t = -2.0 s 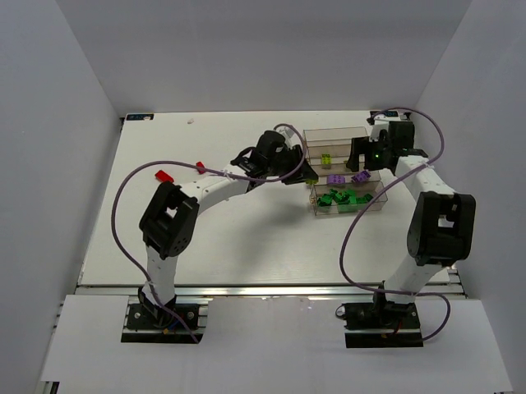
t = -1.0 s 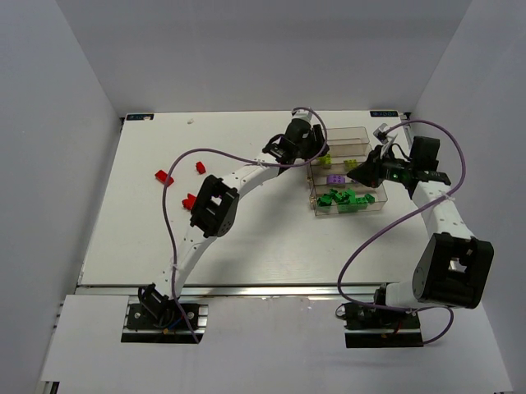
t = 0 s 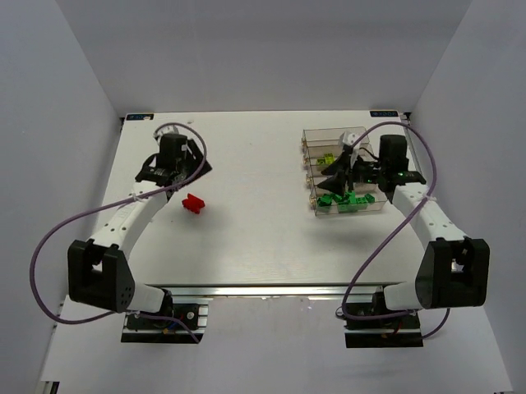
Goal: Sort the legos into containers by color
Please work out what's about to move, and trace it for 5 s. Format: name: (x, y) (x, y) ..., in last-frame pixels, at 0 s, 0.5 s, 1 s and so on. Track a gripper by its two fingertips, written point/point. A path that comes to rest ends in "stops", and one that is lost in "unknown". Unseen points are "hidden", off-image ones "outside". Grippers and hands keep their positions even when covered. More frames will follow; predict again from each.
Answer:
red rectangular brick: (191, 205) hidden (191, 205) (191, 205) (191, 205) (191, 205) (191, 205) (191, 205) (190, 205) (187, 205) (198, 196)
robot's left gripper: (193, 176)/(210, 166) (179, 214)/(200, 213) (181, 205)/(202, 210) (181, 202)/(200, 208) (178, 202)/(201, 209) (183, 187)/(205, 195) (187, 189)/(207, 198) (189, 194)/(208, 203) (186, 197)/(203, 203) (182, 200)/(200, 205) (184, 202)/(201, 206)
robot's right gripper: (317, 184)/(321, 172) (307, 197)/(312, 176) (307, 197)/(313, 175) (308, 196)/(314, 175) (308, 196)/(314, 175) (307, 196)/(314, 175) (308, 195)/(315, 174) (308, 195)/(315, 173) (308, 193)/(315, 171) stops

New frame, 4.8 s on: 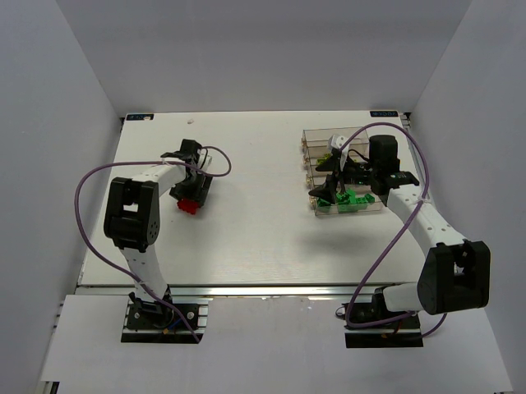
rounded red brick: (188, 207) (219, 186) (252, 170) (265, 168) (266, 169) (272, 171) (295, 174) hidden hidden (342, 140) (344, 140)
red rectangular brick: (187, 204) (217, 183) (249, 167) (261, 165) (262, 167) (265, 167) (273, 161) (277, 162) (286, 153) (296, 142) (310, 137)
robot's left gripper: (182, 201)/(200, 206) (197, 198)/(215, 197) (250, 168)/(261, 157) (262, 170)/(270, 155) (265, 172)/(273, 157) (267, 172)/(274, 157) (273, 166)/(280, 152) (276, 168)/(284, 155) (283, 157)/(293, 146) (294, 143)/(305, 134) (308, 139)/(321, 132)
robot's right gripper: (308, 191)/(315, 169) (306, 190)/(309, 180) (268, 201)/(278, 191) (261, 179)/(275, 175) (263, 174)/(272, 172) (268, 186)/(275, 181) (305, 162)/(313, 158) (337, 128)/(345, 127) (337, 127)/(346, 125) (339, 130)/(353, 128) (348, 147)/(355, 144)

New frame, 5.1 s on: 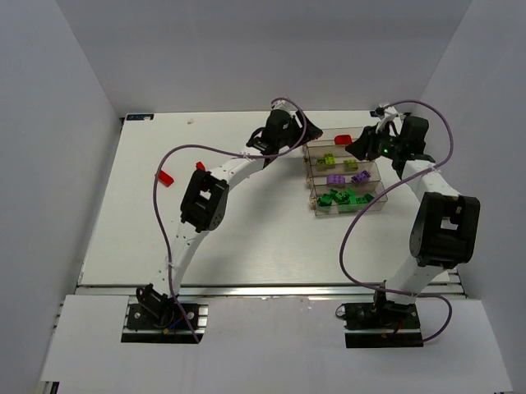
red rectangular brick: (313, 136) hidden hidden hidden hidden (323, 143) stops
small red brick: (201, 167) (201, 167) (201, 167) (201, 167) (201, 167) (201, 167) hidden (201, 167) (201, 167) (202, 168) (235, 156)
robot's left gripper: (309, 138)/(321, 132) (305, 119)/(320, 113) (302, 135)/(316, 129) (305, 137)/(319, 131) (305, 138)/(320, 132) (304, 138)/(321, 132) (292, 129)/(292, 129) (187, 160)/(207, 149) (196, 171)/(213, 165) (195, 170)/(207, 166) (231, 156)/(236, 153)
robot's right gripper: (347, 147)/(353, 145) (346, 157)/(353, 154) (350, 156)/(357, 153) (350, 157)/(358, 155) (350, 157)/(358, 155) (350, 157)/(358, 155) (348, 164)/(351, 161) (326, 178)/(331, 170) (322, 177)/(328, 169) (323, 178)/(329, 169) (328, 171)/(328, 171)

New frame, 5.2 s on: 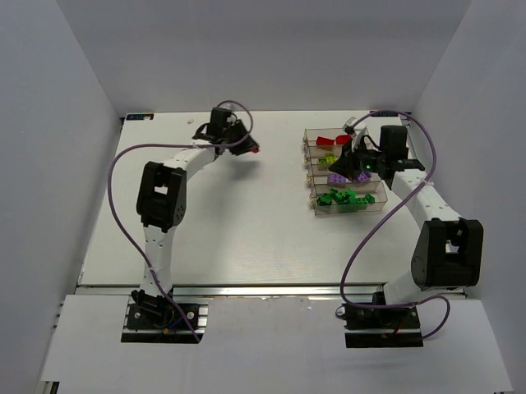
small red brick: (254, 149) hidden hidden (315, 148) (315, 148) (315, 148) hidden (315, 148) (315, 148) hidden hidden
robot's left gripper: (253, 149)/(258, 146) (316, 129)/(319, 127) (310, 124)/(314, 123) (308, 128)/(318, 125) (305, 130)/(305, 130) (174, 132)/(196, 119) (137, 192)/(156, 174) (119, 183)/(137, 159) (140, 195)/(143, 192) (161, 199)/(174, 182) (155, 179)/(169, 166)
robot's right gripper: (330, 167)/(330, 167) (349, 155)/(349, 155) (352, 162)/(352, 162) (353, 162)/(353, 162) (342, 173)/(353, 164) (298, 204)/(302, 186) (230, 187)/(239, 170) (174, 193)/(184, 175) (192, 190)/(192, 190) (253, 157)/(261, 135) (286, 159)/(295, 139)

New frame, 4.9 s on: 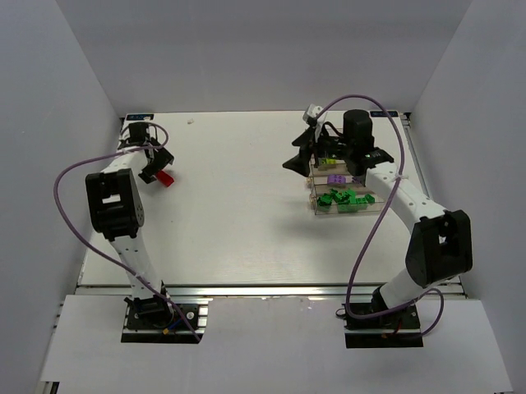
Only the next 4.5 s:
long red brick: (164, 177) (179, 175) (250, 156) (308, 121) (311, 124) (314, 125) (314, 133) (317, 139) stops
robot's left gripper: (155, 178)/(169, 164) (162, 176)/(168, 171) (262, 145)/(267, 141) (301, 119)/(306, 115) (308, 117)/(313, 114) (308, 120)/(313, 117) (302, 127)/(315, 120) (287, 118)/(287, 118) (226, 142)/(249, 139) (217, 155)/(241, 152)
robot's right gripper: (282, 164)/(291, 144) (299, 149)/(310, 131) (332, 137)/(336, 132) (354, 142)/(354, 142) (358, 150)/(358, 150) (358, 148)/(358, 148) (358, 149)/(358, 149) (349, 158)/(365, 146) (356, 162)/(376, 157) (362, 161)/(385, 160)

